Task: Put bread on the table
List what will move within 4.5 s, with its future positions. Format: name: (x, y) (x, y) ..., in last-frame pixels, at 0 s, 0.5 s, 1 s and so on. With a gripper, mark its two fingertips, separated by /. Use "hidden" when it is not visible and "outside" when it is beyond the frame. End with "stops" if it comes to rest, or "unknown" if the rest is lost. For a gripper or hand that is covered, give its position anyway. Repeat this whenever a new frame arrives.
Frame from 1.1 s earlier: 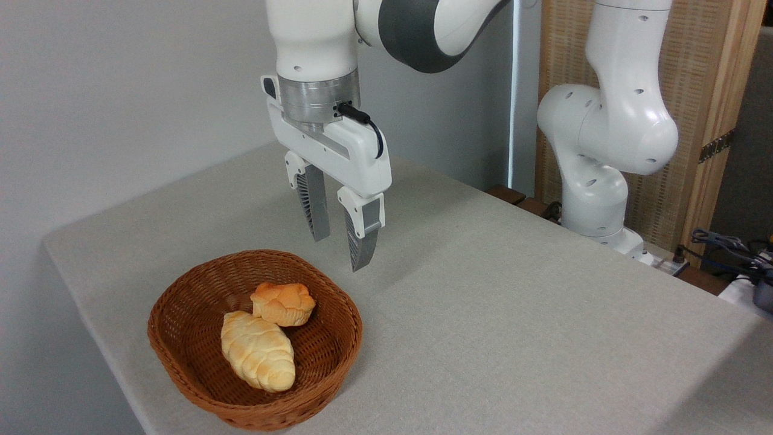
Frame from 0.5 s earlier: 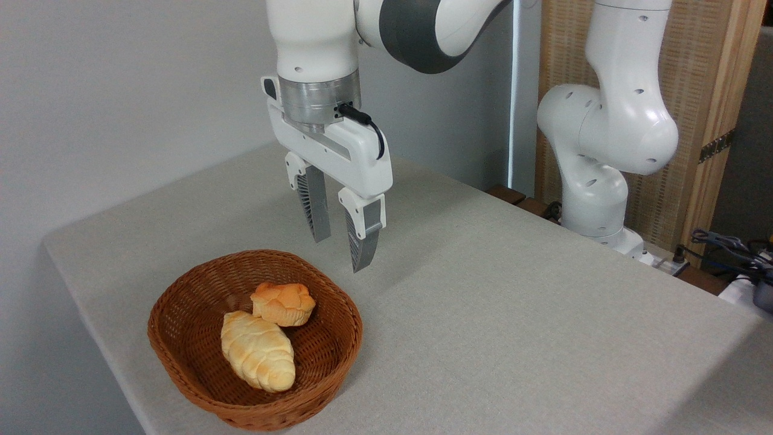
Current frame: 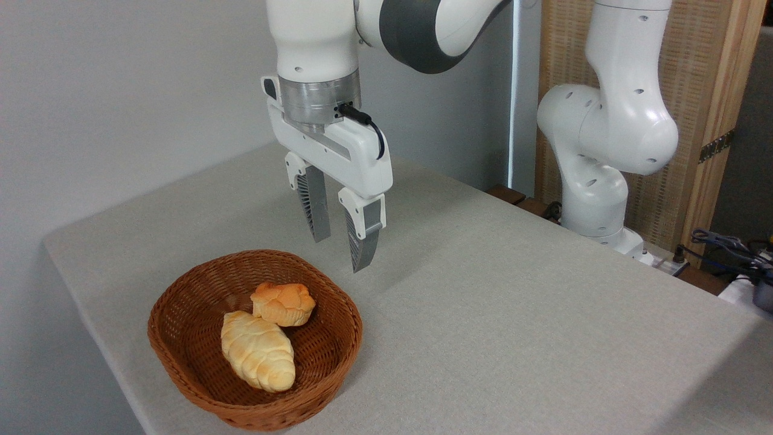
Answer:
orange muffin-shaped bread: (283, 303) (282, 303) (280, 302) (272, 296) (272, 297) (291, 285) (314, 270) (337, 259) (358, 269) (370, 274)
robot gripper: (320, 240)/(358, 271) (298, 262)/(331, 293) (275, 284)/(305, 315) (267, 287)/(295, 318) (270, 293)/(290, 315) (288, 281)/(308, 300) (311, 264)/(333, 283) (334, 252)/(356, 270) (360, 258)/(374, 273) (376, 261)/(385, 274)

